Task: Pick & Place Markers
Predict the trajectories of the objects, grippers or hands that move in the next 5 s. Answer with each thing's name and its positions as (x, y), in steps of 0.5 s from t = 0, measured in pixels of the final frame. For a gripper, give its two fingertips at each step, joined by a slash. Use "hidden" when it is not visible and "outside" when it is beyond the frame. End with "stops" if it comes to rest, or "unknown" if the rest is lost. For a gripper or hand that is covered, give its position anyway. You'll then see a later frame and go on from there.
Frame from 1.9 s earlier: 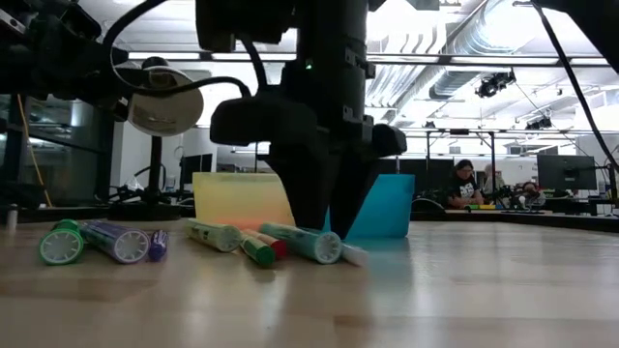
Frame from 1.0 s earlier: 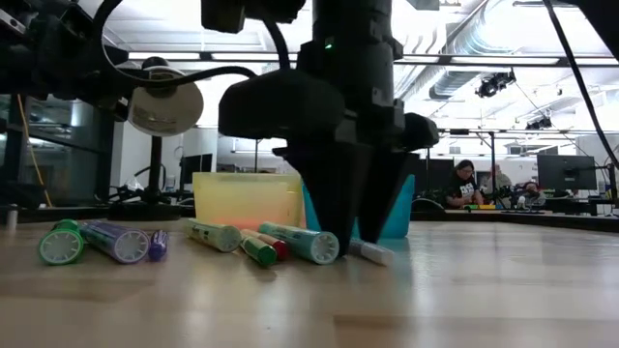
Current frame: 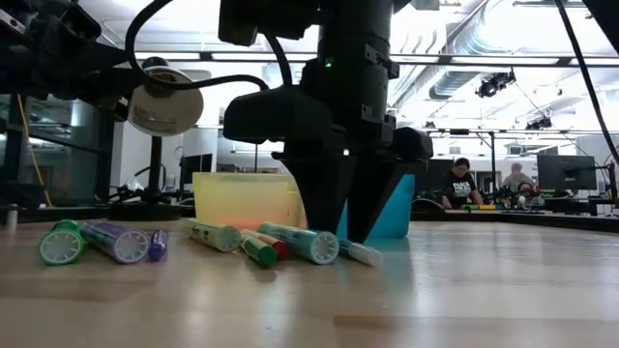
blue marker with clear cap: (342, 246) (346, 246) (353, 246) (373, 246) (393, 244) (413, 239) (410, 190) (354, 119) (339, 131) (365, 148) hidden
right gripper: (324, 247)/(356, 245) (333, 251)/(364, 246) (339, 252)/(362, 246) (347, 252)/(363, 246) (361, 250)/(372, 245) (384, 248)/(391, 243) (385, 201)/(391, 196) (342, 124)/(348, 122) (330, 136)/(335, 134) (358, 150)/(363, 149) (354, 195)/(359, 194)

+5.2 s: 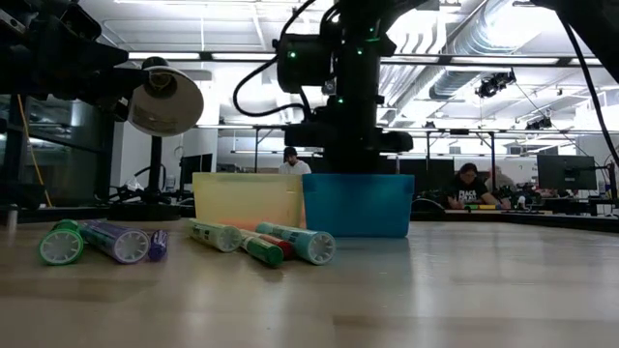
thick teal marker: (297, 242) (297, 242) (297, 242) (297, 242) (297, 242) (299, 242) (314, 241) (342, 239) (340, 239) (343, 238) (339, 189)
white marker with green cap: (258, 247) (258, 247) (258, 247) (258, 247) (258, 247) (257, 247) (250, 248) stops
right gripper: (352, 214)/(358, 212) (342, 212)/(356, 209) (328, 181)/(345, 184) (313, 150)/(335, 159) (293, 183)/(319, 198) (280, 222)/(310, 226) (290, 247)/(320, 240) (319, 254)/(345, 246) (325, 254)/(344, 246) (335, 253)/(347, 245) (334, 202)/(343, 195)

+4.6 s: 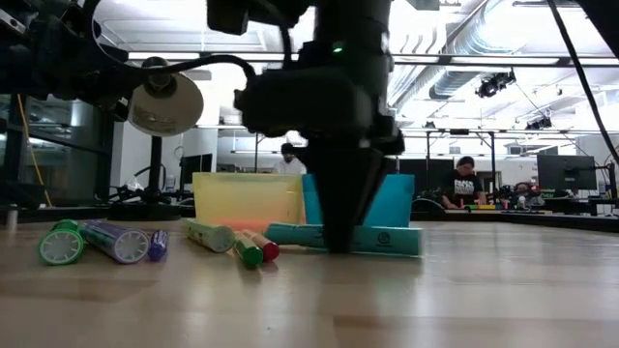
thick teal marker: (344, 238) (338, 181) (332, 125) (325, 113) (317, 137) (303, 155) hidden hidden hidden hidden hidden
right gripper: (338, 253)/(348, 245) (334, 194)/(342, 187) (330, 134)/(336, 129) (326, 121)/(331, 117) (318, 144)/(322, 140) (302, 160)/(307, 157) (307, 176)/(312, 173) (319, 192)/(324, 190) (320, 194)/(328, 193) (300, 167)/(309, 170) (271, 144)/(281, 152)

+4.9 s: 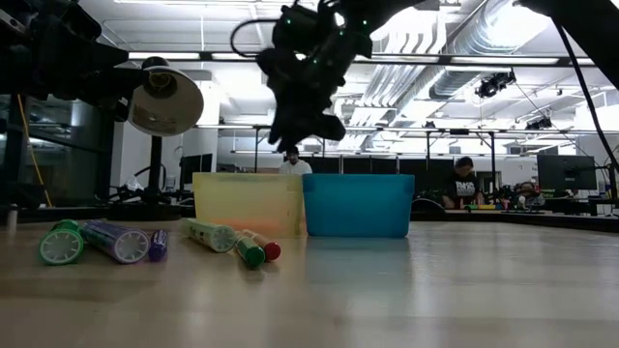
red-capped marker: (260, 244) (260, 244) (260, 244) (260, 244) (260, 244) (260, 244) (263, 244) (268, 244) (288, 243) (316, 242) (325, 241)
white marker with green cap: (248, 248) (248, 248) (248, 248) (248, 248) (248, 248) (248, 248) (249, 248) (251, 247) (260, 247) (277, 246) (274, 246)
right gripper: (271, 144)/(280, 152) (271, 146)/(283, 155) (271, 147)/(286, 159) (272, 149)/(288, 162) (271, 201)/(292, 207) (254, 218)/(294, 224) (239, 210)/(280, 214) (241, 221)/(281, 220) (249, 232)/(288, 229) (254, 239)/(295, 236) (270, 243)/(311, 239)

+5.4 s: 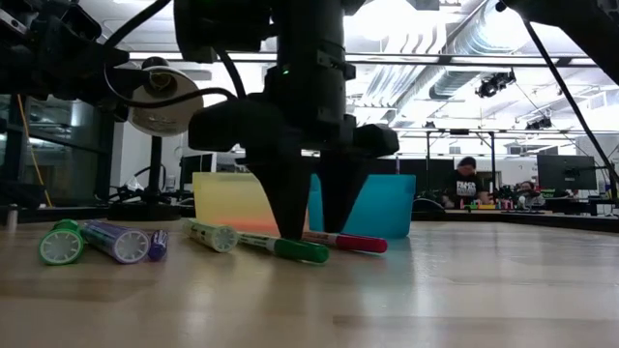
red-capped marker: (337, 241) (333, 242) (331, 242) (339, 241) (353, 188) (364, 115) (353, 119) (358, 157) hidden hidden hidden
right gripper: (292, 246)/(332, 240) (300, 248)/(327, 242) (309, 248)/(326, 243) (324, 248)/(334, 243) (339, 194)/(347, 190) (355, 120)/(361, 118) (347, 124)/(353, 122) (352, 167)/(358, 166) (349, 198)/(357, 196) (333, 191)/(345, 192) (310, 160)/(327, 166)

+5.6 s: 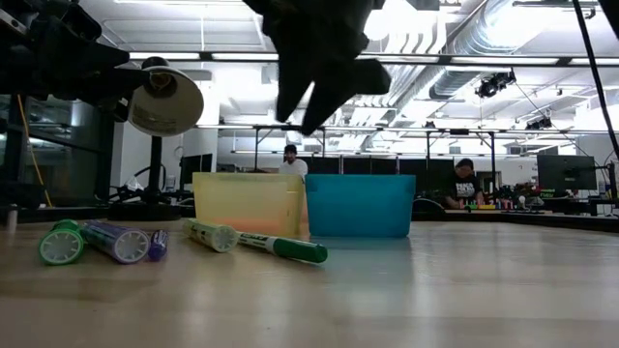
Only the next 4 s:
white marker with green cap: (276, 246) (276, 246) (277, 246) (281, 245) (288, 245) (296, 245) (312, 239) (327, 201) (338, 112)
right gripper: (281, 122)/(306, 135) (259, 155)/(286, 167) (247, 203)/(278, 205) (258, 236)/(291, 231) (269, 253)/(299, 244) (287, 254)/(308, 245) (307, 248)/(319, 242) (326, 208)/(335, 204) (337, 116)/(344, 114)

